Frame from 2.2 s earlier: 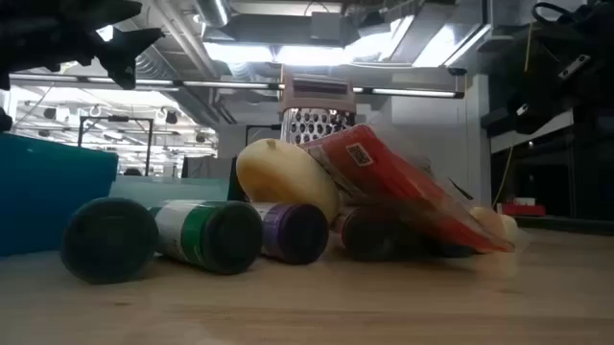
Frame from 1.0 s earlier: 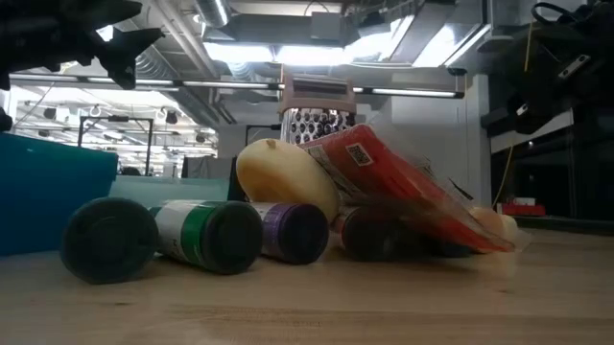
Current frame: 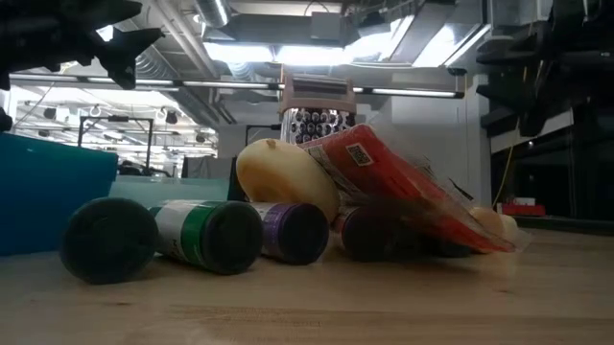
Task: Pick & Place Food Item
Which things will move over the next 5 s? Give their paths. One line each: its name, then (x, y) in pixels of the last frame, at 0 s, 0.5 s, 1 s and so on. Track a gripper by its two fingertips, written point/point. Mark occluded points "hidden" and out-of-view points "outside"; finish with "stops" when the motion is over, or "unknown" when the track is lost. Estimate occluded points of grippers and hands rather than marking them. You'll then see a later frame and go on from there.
robot's left gripper: (161, 33)/(145, 10) (166, 24)/(157, 0) (153, 12)/outside (151, 12)/outside outside (247, 12)/outside (269, 33)/(277, 27) (266, 46)/(279, 24) (291, 119)/(319, 99) (272, 150)/(304, 135) (271, 149)/(303, 134)
robot's right gripper: (481, 52)/(477, 80) (485, 44)/(480, 75) (490, 23)/(480, 56) (475, 40)/(469, 72) (483, 23)/(474, 55) outside (461, 11)/(473, 23) (467, 17)/(479, 29) (467, 17)/(475, 29) stops

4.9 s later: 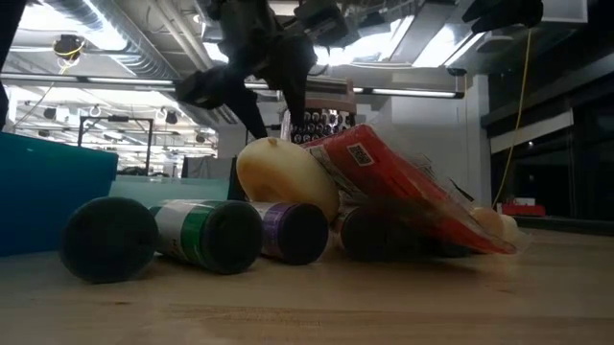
red plastic food packet: (403, 189) (403, 191) (402, 192) (398, 192) (394, 192) (313, 111) (261, 48) (101, 14) hidden hidden hidden
black spice bottle with white label: (430, 231) (430, 231) (433, 231) (438, 230) (443, 230) stops
orange-capped spice bottle: (465, 229) (465, 229) (468, 229) (473, 229) (478, 229) stops
robot's left gripper: (266, 146)/(297, 131) (280, 167)/(313, 152) (290, 176)/(323, 160) (305, 167)/(305, 166) (318, 123)/(318, 123) (310, 20)/(310, 20) outside outside outside outside outside
robot's right gripper: (467, 14)/(473, 27) (467, 14)/(473, 27) (467, 14)/(473, 27) (467, 14)/(473, 27) (467, 14)/(474, 27) (460, 2)/(466, 17) outside/(465, 15) (455, 1)/(465, 17) (442, 14)/(453, 28) (424, 20)/(436, 34) (418, 20)/(431, 35)

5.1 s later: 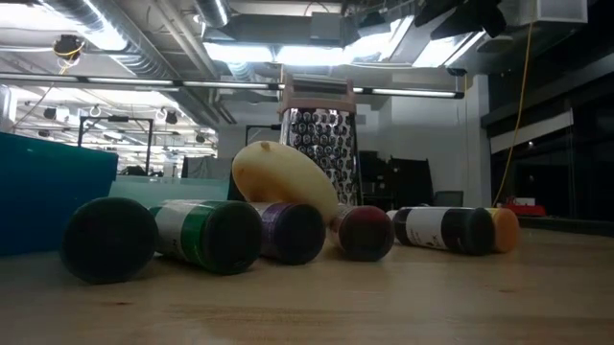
robot's left gripper: outside outside outside outside (135, 14)/outside (246, 18)/(266, 3) (284, 27)/(300, 12) (279, 45)/(293, 33) (236, 74)/(248, 59) (206, 95)/(218, 78) (204, 98)/(216, 82)
robot's right gripper: (418, 20)/(431, 35) (418, 20)/(431, 34) (418, 22)/(431, 36) (417, 26)/(429, 40) outside outside outside/(401, 5) (446, 67)/(459, 85) (450, 87)/(468, 104) (467, 158)/(488, 168) (466, 177)/(491, 190)

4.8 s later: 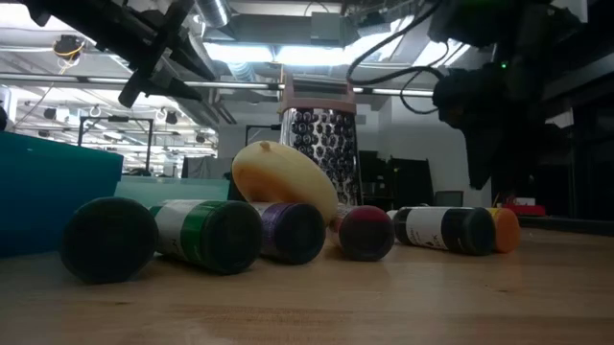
tan bread piece: hidden hidden hidden hidden hidden hidden hidden hidden (352, 108) (547, 10) hidden
robot's right gripper: (477, 185)/(501, 196) (438, 160)/(463, 178) (362, 150)/(392, 176) (329, 174)/(361, 198) (330, 188)/(362, 209) (331, 198)/(362, 218) (333, 211)/(350, 222) (338, 209)/(338, 209) (333, 90)/(334, 91) outside outside

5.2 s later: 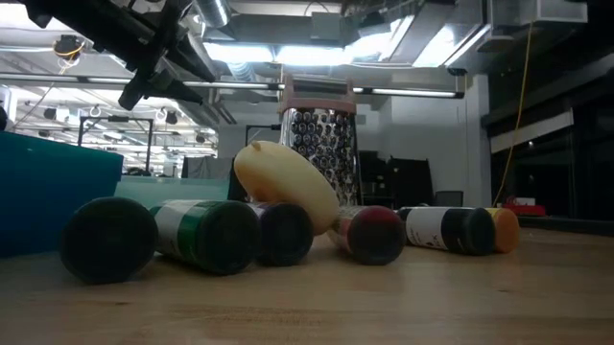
black spice bottle with white label: (444, 230) (444, 230) (444, 230) (444, 230) (444, 230) (444, 230) (436, 230) (426, 230) (423, 230) (419, 231) (417, 231)
orange-capped spice bottle: (479, 229) (479, 229) (479, 229) (479, 229) (479, 229) (479, 229) (472, 229) (464, 229) stops
robot's right gripper: outside outside outside outside outside (549, 73)/(535, 105) (465, 149)/(467, 166) (493, 216)/(488, 225) (483, 210)/(480, 220) (454, 182)/(453, 192) (450, 191)/(449, 199)

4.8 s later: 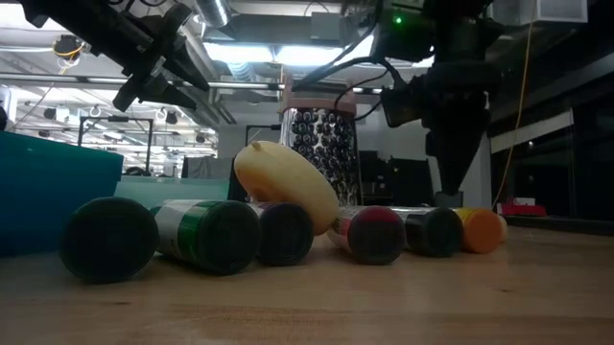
pale beige toy food: (470, 227) (470, 227) (470, 227) (458, 204) (532, 100) hidden hidden hidden hidden hidden hidden
robot's right gripper: (449, 184)/(448, 193) (452, 207)/(450, 214) (450, 231)/(450, 234) (442, 213)/(442, 213) (494, 80)/(494, 80) outside outside outside outside outside outside

